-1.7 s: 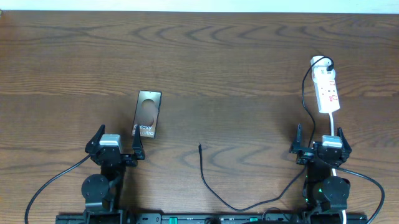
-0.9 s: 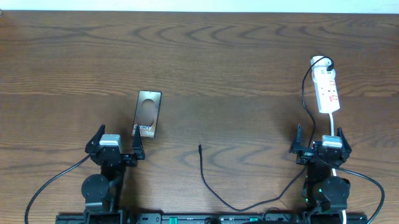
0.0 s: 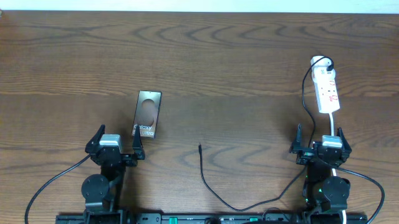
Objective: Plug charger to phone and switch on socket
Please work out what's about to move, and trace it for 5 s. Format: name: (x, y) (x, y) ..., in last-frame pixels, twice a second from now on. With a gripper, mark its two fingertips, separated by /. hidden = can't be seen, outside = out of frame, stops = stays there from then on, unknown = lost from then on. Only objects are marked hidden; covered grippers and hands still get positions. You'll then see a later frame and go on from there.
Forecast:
robot's left gripper: (106, 126)/(138, 128) (106, 126)/(138, 128) (106, 126)/(138, 128) (106, 126)/(138, 128) (106, 126)/(138, 128) (106, 126)/(138, 128) (102, 118)/(135, 120) (102, 85)/(134, 85) (110, 91)/(140, 89) (112, 94)/(142, 92) (122, 99)/(151, 99)

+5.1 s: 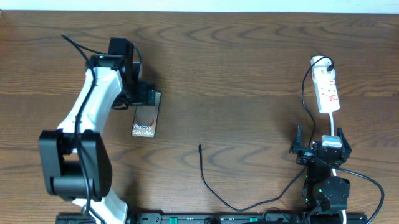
robot's left gripper: (123, 102)/(152, 102) (126, 110)/(154, 110) (133, 108)/(160, 111) (134, 109)/(160, 112) (134, 110)/(160, 112) (134, 116)/(160, 118) stops

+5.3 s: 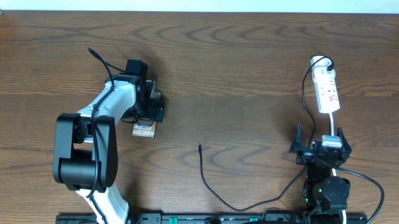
Galaxy smartphone: (147, 114) (146, 114) (145, 114) (145, 114) (145, 114) (145, 114) (145, 114) (145, 114) (145, 116) (145, 113) (160, 100)
robot's left gripper: (133, 115)/(159, 119) (134, 115)/(158, 118) (134, 115)/(157, 118) (135, 115)/(156, 118) (135, 115)/(156, 118) (135, 115)/(156, 118) (135, 115)/(156, 118) (135, 115)/(156, 118) (135, 117)/(156, 120) (135, 114)/(156, 117) (152, 102)/(172, 102)

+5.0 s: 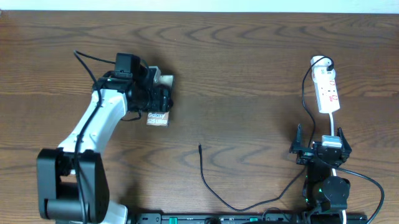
Galaxy smartphone: (160, 100) (179, 74) (174, 70) stops
robot's left gripper: (152, 102)/(172, 102) (176, 82)/(185, 68) (172, 81)/(175, 61) (175, 78)/(175, 57) (176, 78)/(174, 53) stops

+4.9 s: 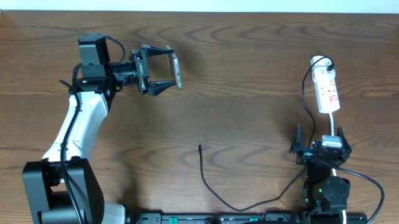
Galaxy smartphone: (175, 67) (175, 67) (174, 67) (172, 63) (170, 60) (164, 63) (163, 62) (168, 61) (175, 60) (181, 60) (189, 60)
robot's left gripper: (176, 79)/(173, 52) (176, 79)/(173, 52) (176, 79)/(173, 52) (175, 77)/(173, 52) (168, 70)/(172, 52) (162, 72)/(168, 55) (160, 71)/(165, 52) (168, 71)/(172, 51) (172, 69)/(175, 49) (182, 70)/(187, 50) (184, 71)/(190, 51)
robot's right gripper: (300, 125)/(337, 129) (300, 125)/(337, 129) (300, 125)/(337, 129) (300, 125)/(337, 129) (300, 125)/(337, 129) (300, 123)/(338, 126) (282, 116)/(317, 108) (235, 84)/(260, 68) (193, 88)/(210, 66) (197, 75)/(215, 64) (190, 84)/(208, 72)

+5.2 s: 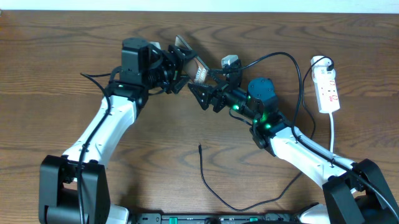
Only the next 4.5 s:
Galaxy smartphone: (192, 61) (198, 63) (204, 64) (204, 65) (203, 66) (205, 65) (203, 65) (200, 65) (196, 65) (192, 65)
robot's left gripper: (191, 73)/(197, 53) (195, 75)/(201, 55) (201, 78)/(208, 59) (201, 78)/(208, 58) (200, 78)/(207, 58) (200, 79)/(208, 56) (202, 80)/(210, 58) (192, 71)/(198, 50) (186, 64)/(192, 44) (183, 60)/(189, 40)
robot's right gripper: (189, 84)/(207, 72) (192, 82)/(207, 72) (195, 81)/(206, 74) (202, 76)/(205, 74) (205, 74)/(205, 74) (205, 74)/(205, 74) (222, 62)/(222, 62) (226, 59)/(226, 59) (204, 67)/(204, 67) (196, 71)/(196, 71)

